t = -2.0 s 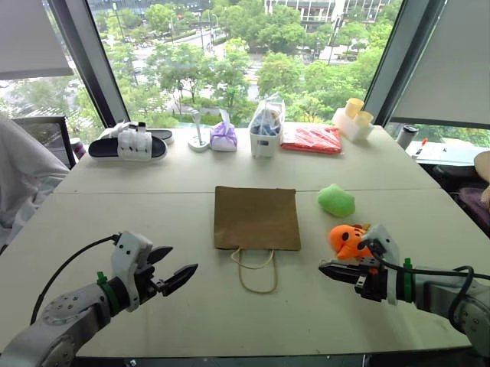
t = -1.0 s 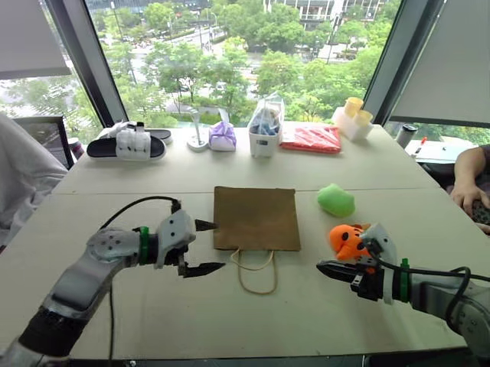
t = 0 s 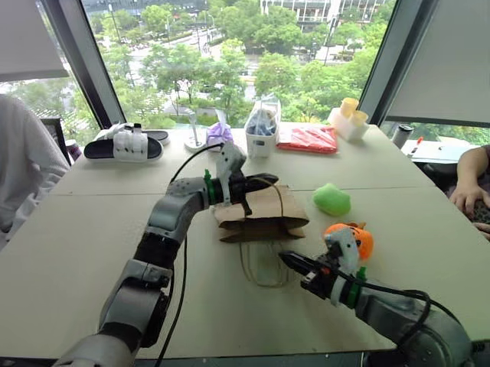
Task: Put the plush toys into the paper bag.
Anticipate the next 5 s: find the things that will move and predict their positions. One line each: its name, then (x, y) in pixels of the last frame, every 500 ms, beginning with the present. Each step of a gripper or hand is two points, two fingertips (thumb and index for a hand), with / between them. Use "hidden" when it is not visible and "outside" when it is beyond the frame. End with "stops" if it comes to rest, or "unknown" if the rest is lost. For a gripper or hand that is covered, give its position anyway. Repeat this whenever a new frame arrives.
orange pumpkin plush toy: (348, 240) (348, 240) (348, 240) (348, 240) (348, 240) (348, 240) (348, 240) (352, 237) (344, 231) (309, 228) (286, 221)
left gripper: (278, 177)/(278, 180) (284, 180)/(284, 183) (283, 165)/(281, 168) (302, 154)/(300, 156) (297, 156)/(296, 158) (288, 163)/(287, 165) (290, 166)/(289, 168) (290, 165)/(290, 167) (291, 161)/(290, 163) (295, 155)/(294, 157) (298, 154)/(297, 157)
right gripper: (279, 255)/(281, 252) (266, 229)/(269, 226) (256, 225)/(260, 222) (255, 224)/(258, 221) (256, 227)/(260, 224) (291, 226)/(307, 222) (338, 226)/(365, 219) (340, 234)/(354, 227) (338, 228)/(342, 223) (303, 223)/(308, 217) (278, 216)/(284, 210)
human hand on the left: (488, 206)/(469, 215) (488, 203)/(479, 215) (488, 200)/(474, 213) (485, 204)/(463, 211) (479, 204)/(458, 209) (480, 205)/(459, 209) (486, 204)/(470, 213) (488, 204)/(484, 216) (488, 205)/(485, 216) (488, 200)/(481, 214) (485, 200)/(469, 211)

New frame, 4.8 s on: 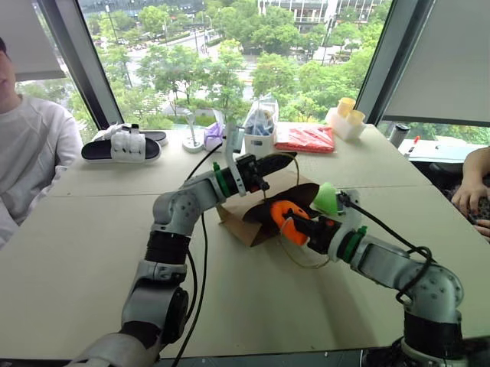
brown paper bag: (267, 209) (266, 213) (274, 212) (287, 206) (291, 215) (291, 217) (290, 218) (290, 217) (292, 216) (297, 219) (298, 222)
orange pumpkin plush toy: (292, 222) (279, 219) (280, 217) (286, 209) (293, 217) (293, 219) (292, 220) (291, 218) (292, 217) (296, 220) (296, 223)
green plush toy: (331, 200) (331, 200) (331, 200) (331, 200) (335, 201) (335, 201) (334, 200) (365, 185) (352, 207) (312, 236) (302, 238)
left gripper: (297, 153)/(296, 155) (299, 156)/(298, 158) (293, 149)/(293, 152) (284, 139)/(283, 142) (284, 151)/(283, 154) (285, 154)/(284, 156) (286, 154)/(285, 157) (292, 151)/(291, 154) (304, 150)/(303, 153) (314, 151)/(313, 154) (314, 153)/(313, 156)
right gripper: (283, 216)/(289, 211) (270, 214)/(275, 208) (273, 219)/(286, 208) (289, 222)/(310, 207) (327, 202)/(345, 195) (333, 198)/(348, 188) (331, 199)/(344, 182) (365, 187)/(372, 176) (354, 210)/(360, 205) (312, 233)/(321, 229) (301, 226)/(308, 219)
human hand on the left: (488, 198)/(475, 213) (479, 203)/(460, 208) (471, 203)/(452, 204) (474, 203)/(453, 203) (486, 199)/(477, 204) (473, 196)/(463, 198) (455, 193)/(440, 190) outside (464, 209)/(454, 212) (473, 216)/(461, 217) (482, 212)/(468, 218)

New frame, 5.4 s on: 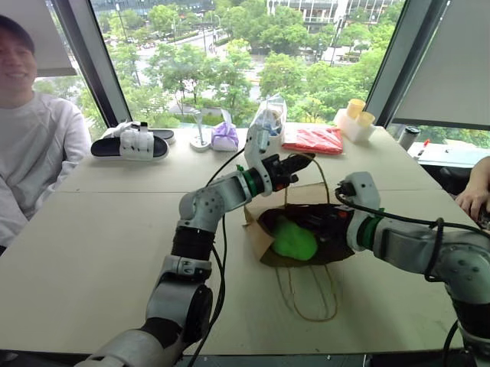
brown paper bag: (299, 225) (300, 224) (300, 224) (302, 219) (303, 215) (302, 225) (301, 224) (301, 224) (300, 224) (299, 223) (298, 222)
green plush toy: (294, 239) (292, 236) (293, 235) (295, 223) (296, 205) hidden hidden hidden hidden hidden hidden
left gripper: (315, 154)/(314, 157) (314, 153)/(313, 156) (313, 154)/(312, 157) (301, 151)/(300, 153) (287, 147)/(287, 149) (295, 147)/(297, 150) (256, 163)/(257, 165) (248, 185)/(254, 198) (253, 206)/(264, 229) (264, 210)/(276, 234) (264, 204)/(275, 228)
right gripper: (292, 220)/(299, 211) (312, 262)/(330, 257) (324, 295)/(340, 292) (323, 260)/(328, 257) (336, 203)/(340, 200) (329, 196)/(333, 192) (333, 238)/(340, 233) (311, 243)/(317, 239) (287, 235)/(290, 232) (281, 238)/(284, 235) (286, 246)/(290, 243)
human hand on the left: (488, 209)/(474, 219) (476, 212)/(460, 212) (470, 211)/(455, 210) (479, 211)/(464, 212) (486, 210)/(471, 214) (488, 210)/(473, 219) (474, 210)/(458, 213) (468, 210)/(452, 209) (466, 211)/(451, 208) (477, 212)/(462, 214) (482, 212)/(469, 216)

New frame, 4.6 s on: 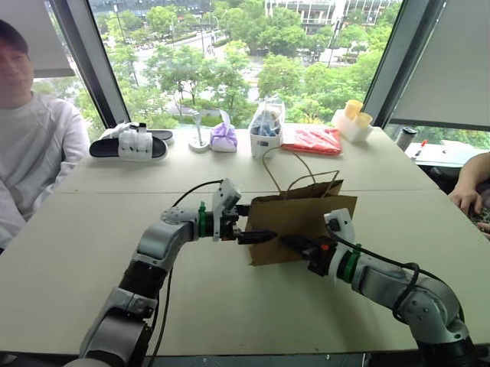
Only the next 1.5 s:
brown paper bag: (299, 223) (297, 221) (295, 219) (291, 216)
left gripper: (266, 211)/(278, 235) (263, 203)/(274, 226) (261, 194)/(270, 217) (242, 188)/(253, 209)
right gripper: (279, 239)/(283, 236) (288, 248)/(291, 245) (296, 256)/(300, 253) (308, 258)/(312, 256)
human hand on the left: (479, 212)/(464, 215) (483, 212)/(471, 216) (486, 212)/(478, 218) (488, 208)/(486, 219)

